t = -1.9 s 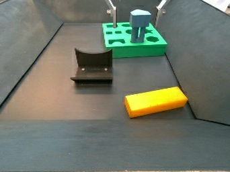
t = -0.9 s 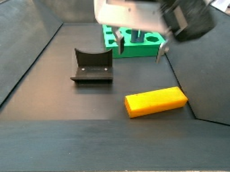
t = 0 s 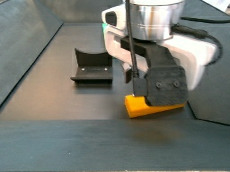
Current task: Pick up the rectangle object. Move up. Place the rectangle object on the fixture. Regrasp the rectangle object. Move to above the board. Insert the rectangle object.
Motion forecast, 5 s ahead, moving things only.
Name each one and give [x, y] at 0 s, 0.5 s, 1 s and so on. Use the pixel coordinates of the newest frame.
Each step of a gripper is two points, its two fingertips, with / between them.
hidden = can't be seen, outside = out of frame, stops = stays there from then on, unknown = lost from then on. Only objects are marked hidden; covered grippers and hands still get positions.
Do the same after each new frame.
yellow rectangular block: [156, 102] [156, 102] [155, 101] [154, 98] [152, 97] [154, 88] [158, 70] [162, 53] [151, 35] [140, 25] [128, 20]
gripper: [129, 82]/[156, 98] [131, 91]/[152, 111] [133, 99]/[143, 112] [133, 100]/[141, 109] [132, 99]/[140, 108] [133, 91]/[141, 100] [135, 78]/[144, 87] [138, 58]/[148, 67] [132, 39]/[144, 46] [118, 26]/[130, 30] [113, 22]/[126, 25]

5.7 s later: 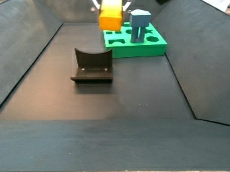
yellow rectangular block: [111, 14] [99, 17] [92, 26] [92, 44] [93, 57] [93, 57] [93, 54] stops
gripper: [101, 23]/[116, 24] [89, 23]/[103, 22] [86, 38]/[100, 37] [88, 59]/[100, 59] [87, 69]/[98, 69] [79, 68]/[105, 68] [75, 50]/[103, 50] [72, 31]/[102, 31] outside outside outside

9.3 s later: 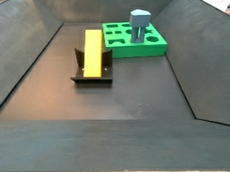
yellow rectangular block: [93, 54] [93, 54] [93, 54] [94, 53] [94, 38] [92, 19] [89, 4] hidden hidden hidden hidden
gripper: outside [78, 10]/[108, 8] [80, 31]/[107, 28] [86, 44]/[102, 43] [87, 28]/[100, 27] [85, 5]/[99, 5] outside outside outside outside outside

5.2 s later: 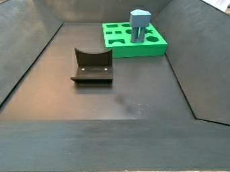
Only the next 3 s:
yellow rectangular block: hidden hidden [110, 2] [108, 4] [109, 8] [112, 11] [115, 14]
gripper: outside outside outside outside outside outside [111, 3]/[119, 4]

